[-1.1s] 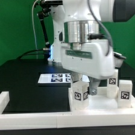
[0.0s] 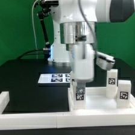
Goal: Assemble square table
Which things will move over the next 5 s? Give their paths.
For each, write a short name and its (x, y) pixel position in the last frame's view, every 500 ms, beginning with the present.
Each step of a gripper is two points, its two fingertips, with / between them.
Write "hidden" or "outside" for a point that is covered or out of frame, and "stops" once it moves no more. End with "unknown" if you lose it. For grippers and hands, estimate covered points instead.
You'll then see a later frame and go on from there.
gripper: (80, 91)/(81, 94) (86, 91)/(80, 94) (83, 91)/(81, 96) (76, 91)/(84, 96) (72, 92)/(93, 96) (78, 93)/(85, 95) (81, 92)/(81, 96) (83, 92)/(78, 96) (85, 90)/(76, 97) (94, 63)/(85, 67) (93, 66)/(85, 70)

